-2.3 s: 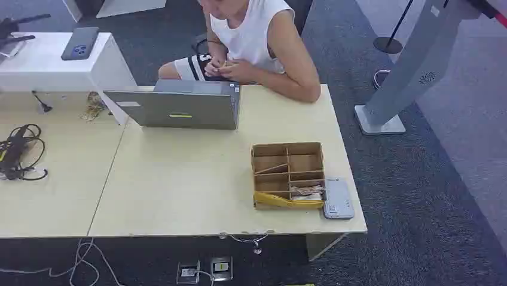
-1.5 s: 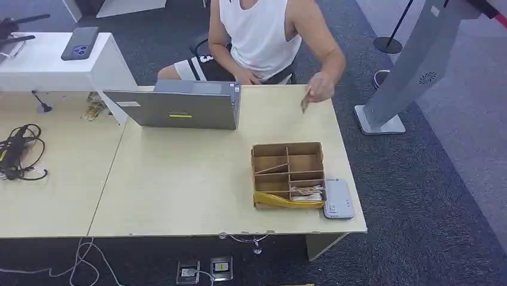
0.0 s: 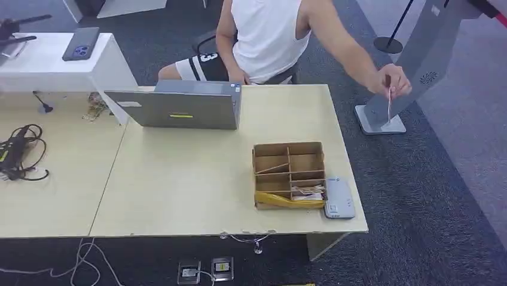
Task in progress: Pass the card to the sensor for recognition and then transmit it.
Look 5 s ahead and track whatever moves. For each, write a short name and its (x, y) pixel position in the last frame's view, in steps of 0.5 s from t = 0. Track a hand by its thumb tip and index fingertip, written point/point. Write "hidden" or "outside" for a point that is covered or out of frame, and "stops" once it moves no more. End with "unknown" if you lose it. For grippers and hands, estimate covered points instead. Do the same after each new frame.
orange printed card: (390, 104) (388, 95) (377, 79) (343, 45) (361, 67) (347, 108) (341, 113) (340, 107) (338, 105) (347, 116) (365, 138)
five-fingered robot hand: outside outside outside outside (403, 93)/(436, 26) (346, 116)/(357, 54) (339, 117)/(346, 68) (340, 108)/(344, 81) (340, 106)/(342, 91) (352, 119)/(353, 106) (375, 142)/(376, 131)
human hand on the right: (386, 89)/(392, 92) (383, 81)/(390, 81) (371, 66)/(378, 65) (338, 34)/(346, 35) (350, 55)/(358, 57) (331, 98)/(339, 100) (325, 109)/(332, 112) (326, 108)/(333, 110) (295, 91)/(298, 96) (247, 74)/(247, 82) (249, 87)/(251, 95)
human hand on the left: (249, 81)/(243, 87) (250, 80)/(245, 86) (248, 79)/(242, 86) (240, 78)/(234, 85) (253, 79)/(247, 85) (250, 80)/(245, 86) (248, 81)/(242, 86) (247, 81)/(242, 86) (234, 78)/(228, 84) (196, 75)/(189, 81) (171, 76)/(163, 81)

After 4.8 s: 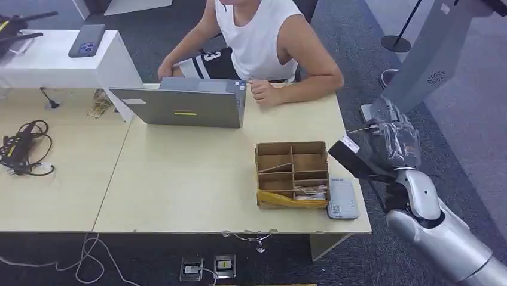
orange printed card: (362, 130) (369, 151) (357, 174) (350, 185) (347, 186) (346, 184) (353, 167) (373, 127) (362, 108) (342, 95) (326, 100)
five-fingered robot hand: (372, 133)/(372, 122) (380, 155)/(383, 144) (363, 177)/(367, 166) (355, 188)/(355, 180) (352, 190)/(351, 181) (350, 188)/(350, 180) (359, 171)/(359, 162) (381, 132)/(385, 120) (369, 113)/(371, 102) (347, 99)/(349, 90) (328, 104)/(332, 90)
human hand on the right: (249, 81)/(252, 90) (249, 96)/(251, 103) (249, 99)/(250, 105) (248, 99)/(250, 105) (248, 98)/(250, 104) (248, 98)/(250, 104) (249, 100)/(251, 106) (253, 106)/(253, 112) (283, 104)/(288, 113) (319, 100)/(330, 113) (315, 96)/(315, 108)

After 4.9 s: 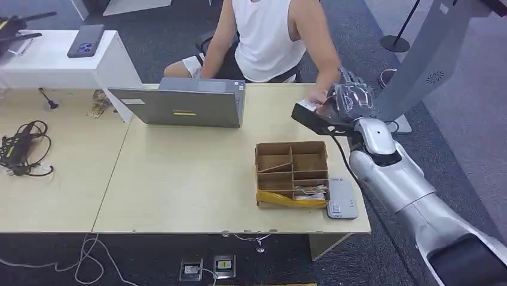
orange printed card: (327, 100) (321, 104) (267, 116) (257, 116) stops
five-fingered robot hand: (330, 102)/(334, 92) (320, 114)/(328, 84) (313, 122)/(331, 75) (303, 141)/(328, 91) (298, 174)/(324, 122) (303, 186)/(325, 136) (308, 197)/(326, 149) (309, 196)/(326, 150) (306, 201)/(317, 155) (302, 209)/(308, 163) (304, 205)/(300, 181)
human hand on the right: (315, 96)/(316, 108) (316, 100)/(311, 109) (273, 111)/(272, 118) (265, 115)/(264, 121) stops

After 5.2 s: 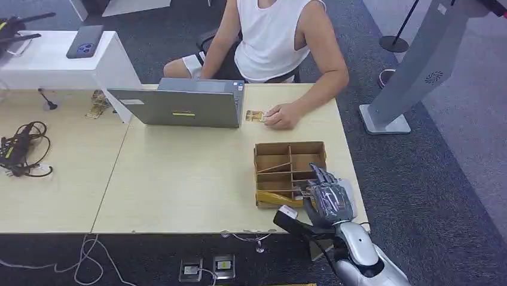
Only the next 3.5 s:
brown printed card: (311, 190) (309, 193) (312, 179) (328, 127) (326, 103) (302, 98) (309, 109) (299, 130)
five-fingered robot hand: (306, 201)/(297, 191) (306, 198)/(303, 189) (314, 182)/(312, 173) (335, 129)/(329, 121) (333, 102)/(328, 93) (305, 96)/(303, 82) (314, 108)/(320, 67) (341, 93)/(361, 39)
human hand on the right: (265, 115)/(264, 121) (265, 115)/(265, 122) (268, 115)/(266, 122) (280, 110)/(277, 121) (316, 91)/(314, 112) (306, 96)/(308, 107) (312, 104)/(311, 114) (302, 119)/(304, 130)

